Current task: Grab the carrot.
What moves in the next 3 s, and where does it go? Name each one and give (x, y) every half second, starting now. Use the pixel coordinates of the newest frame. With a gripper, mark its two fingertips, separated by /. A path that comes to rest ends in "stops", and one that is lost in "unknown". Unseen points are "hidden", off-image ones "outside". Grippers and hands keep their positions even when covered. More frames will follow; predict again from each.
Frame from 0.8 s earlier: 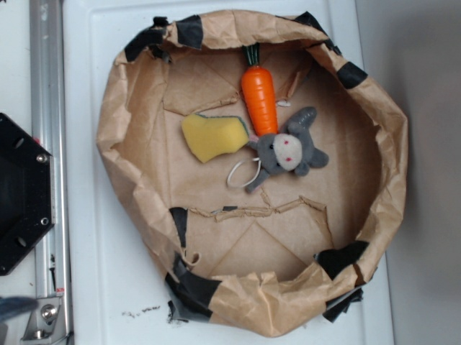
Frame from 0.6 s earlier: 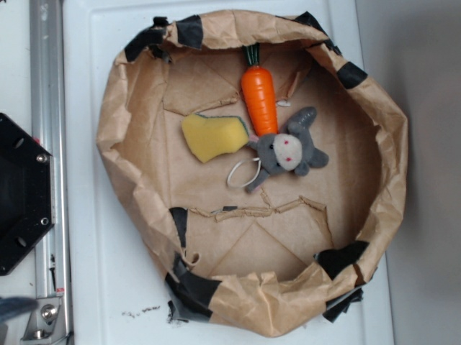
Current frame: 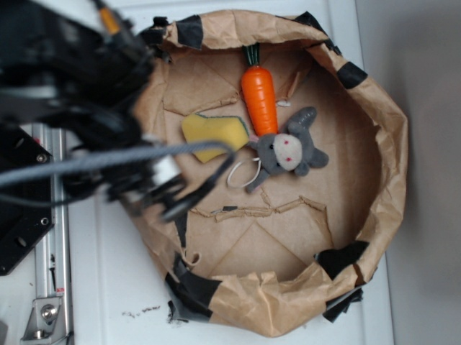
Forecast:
orange toy carrot: (259, 96) (259, 96) (259, 96) (259, 96) hidden (266, 112) (239, 124)
yellow sponge: (214, 137) hidden hidden hidden (224, 121) (219, 138) (187, 155)
gray plush animal: (287, 149) (287, 149) (287, 149) (288, 148) (291, 143) (289, 149) (252, 175)
brown paper bag with black tape: (254, 170) (254, 170) (254, 170) (255, 169) (259, 167) (264, 168) (257, 167)
robot's right gripper: (118, 96)/(155, 180) (223, 108)/(280, 153) (235, 102)/(292, 139) (236, 103)/(293, 140) (253, 105)/(305, 133) (269, 106)/(311, 128) (261, 114)/(295, 146)

